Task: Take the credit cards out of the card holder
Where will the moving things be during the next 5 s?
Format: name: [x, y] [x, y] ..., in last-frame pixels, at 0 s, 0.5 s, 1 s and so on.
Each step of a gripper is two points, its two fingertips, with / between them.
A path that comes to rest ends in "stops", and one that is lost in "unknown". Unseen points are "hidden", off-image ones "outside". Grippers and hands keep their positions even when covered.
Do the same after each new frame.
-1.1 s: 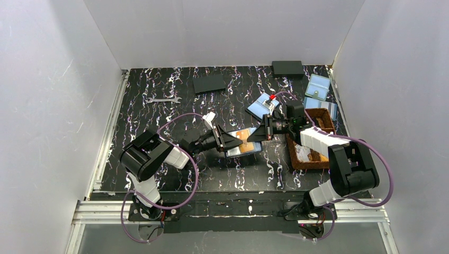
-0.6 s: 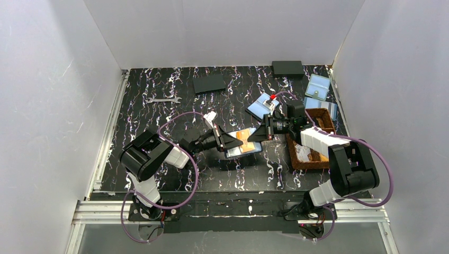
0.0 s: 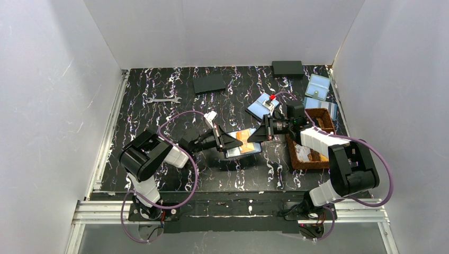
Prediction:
blue card holder: [242, 143] [241, 144] [239, 143] [237, 143] [232, 146] [230, 147] [230, 146] [230, 146] [232, 146] [235, 147] [249, 148]
orange credit card: [244, 142] [244, 142] [243, 142] [240, 142] [234, 145] [233, 146] [233, 146] [235, 145] [235, 145] [235, 146] [230, 147]
left gripper: [243, 143]/[241, 145] [242, 143]/[241, 145] [240, 143]/[239, 144] [237, 142]/[235, 144] [231, 146]/[230, 147] [229, 147]/[228, 148] [231, 146]/[229, 148] [232, 146]/[230, 147] [232, 146]/[231, 148] [232, 146]/[231, 149] [228, 148]/[226, 149]

